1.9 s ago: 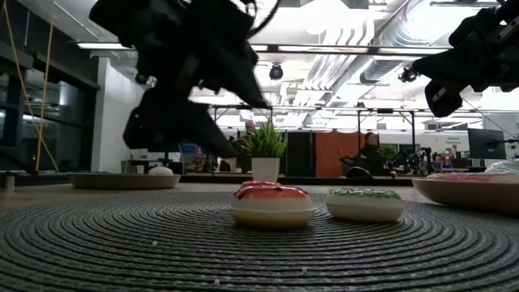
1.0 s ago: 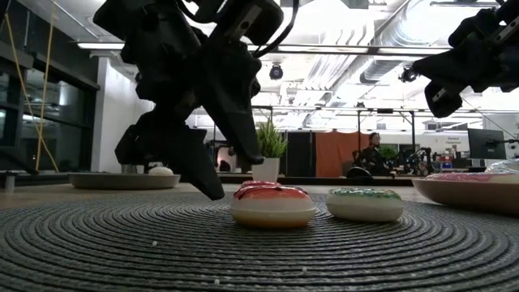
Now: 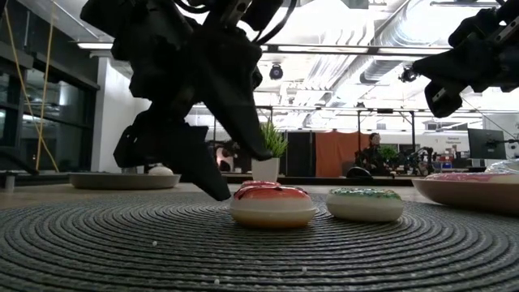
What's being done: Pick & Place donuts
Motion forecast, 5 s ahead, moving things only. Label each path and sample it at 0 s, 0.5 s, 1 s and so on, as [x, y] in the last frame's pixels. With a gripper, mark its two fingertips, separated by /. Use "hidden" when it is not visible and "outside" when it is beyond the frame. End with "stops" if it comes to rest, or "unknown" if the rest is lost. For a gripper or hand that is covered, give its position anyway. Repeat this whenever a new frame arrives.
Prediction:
red donut with chocolate drizzle: [272, 207] [298, 210] [353, 215] [353, 215] [353, 215] [353, 215] [353, 215] [353, 215] [353, 215] [353, 215] [372, 218]
robot's left gripper: [230, 194]/[264, 160] [248, 207]/[288, 171] [250, 209]/[292, 169] [278, 178]/[323, 131] [279, 188]/[339, 127] [292, 203]/[359, 145] [294, 203]/[361, 146] [291, 204]/[358, 149] [288, 206]/[356, 150] [288, 206]/[359, 149] [309, 235]/[390, 171]

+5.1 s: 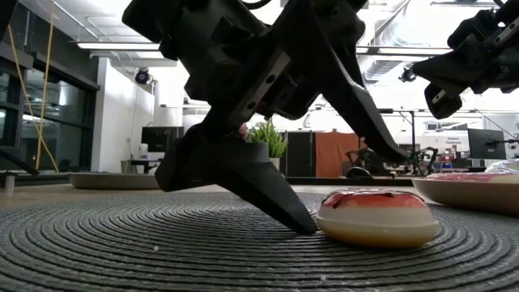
red donut with chocolate drizzle: [377, 219] [380, 219] [382, 220] [377, 219] [371, 203] [345, 146] [241, 109] [158, 124] [122, 142] [117, 154] [112, 164]
robot's left gripper: [308, 236]/[390, 173] [307, 238]/[389, 174] [314, 234]/[366, 196] [317, 232]/[350, 208] [324, 223]/[341, 210] [309, 140]/[323, 126] [221, 96]/[228, 89] [140, 124]/[146, 119] [108, 139]/[114, 136] [106, 148]/[113, 146] [97, 161]/[104, 160]

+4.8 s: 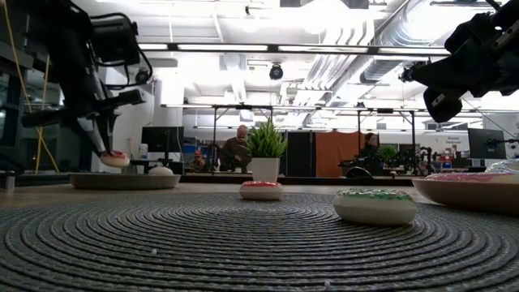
red donut with chocolate drizzle: [115, 159] [106, 171] [104, 174] [101, 176] stops
robot's left gripper: [102, 154]/[108, 153] [92, 169]/[99, 168] [85, 174]/[98, 173] [95, 167]/[119, 162] [138, 144]/[155, 135] [178, 132]/[187, 112] [189, 160]/[201, 135] [237, 176]/[253, 155] [237, 184]/[254, 165] [234, 185]/[252, 166] [245, 196]/[263, 176]

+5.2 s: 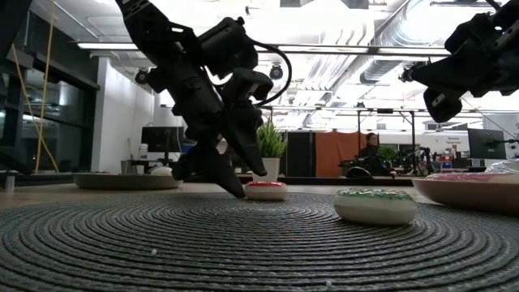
red donut with sprinkles: [266, 191] [268, 191] [270, 190] [274, 190] [277, 190] [284, 188] [288, 188] [291, 186] stops
robot's left gripper: [244, 197]/[263, 178] [247, 196]/[268, 177] [252, 191]/[274, 171] [255, 194]/[278, 174] [259, 191]/[282, 169] [266, 187]/[288, 164] [269, 186]/[289, 165] [274, 181]/[284, 170] [275, 179]/[282, 172] [277, 177]/[280, 174] [279, 176]/[279, 176]

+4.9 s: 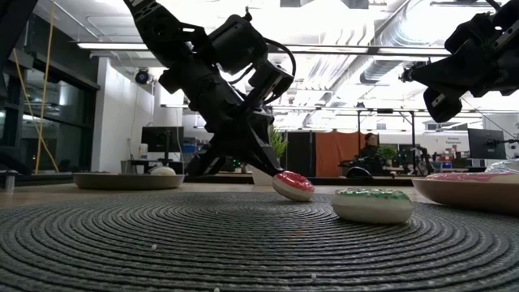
red donut with sprinkles: [294, 186] [294, 186] [289, 190] [288, 191] [288, 191] [288, 191] [292, 191] [300, 191] [306, 173] [291, 135] [245, 119]
robot's left gripper: [279, 176]/[279, 176] [283, 172]/[283, 172] [290, 161]/[290, 161] [274, 175]/[277, 173] [265, 188]/[283, 170] [271, 192]/[291, 172] [277, 198]/[298, 175] [281, 195]/[292, 183] [289, 186]/[290, 186] [285, 134]/[285, 134] [223, 114]/[223, 114]

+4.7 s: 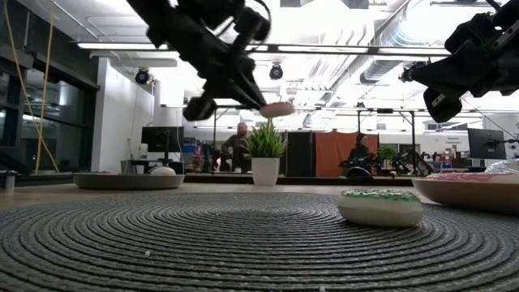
red donut with sprinkles: [277, 109] [218, 127] [159, 145] [126, 161] [131, 172] [135, 178] stops
robot's left gripper: [265, 110]/[265, 110] [188, 128]/[188, 127] [137, 143]/[138, 142] [112, 155]/[112, 155] [124, 171]/[124, 171] [124, 174]/[125, 173] [116, 175]/[136, 167] [115, 151]/[135, 141] [139, 133]/[154, 117] [158, 119]/[169, 99] [200, 117]/[206, 90]

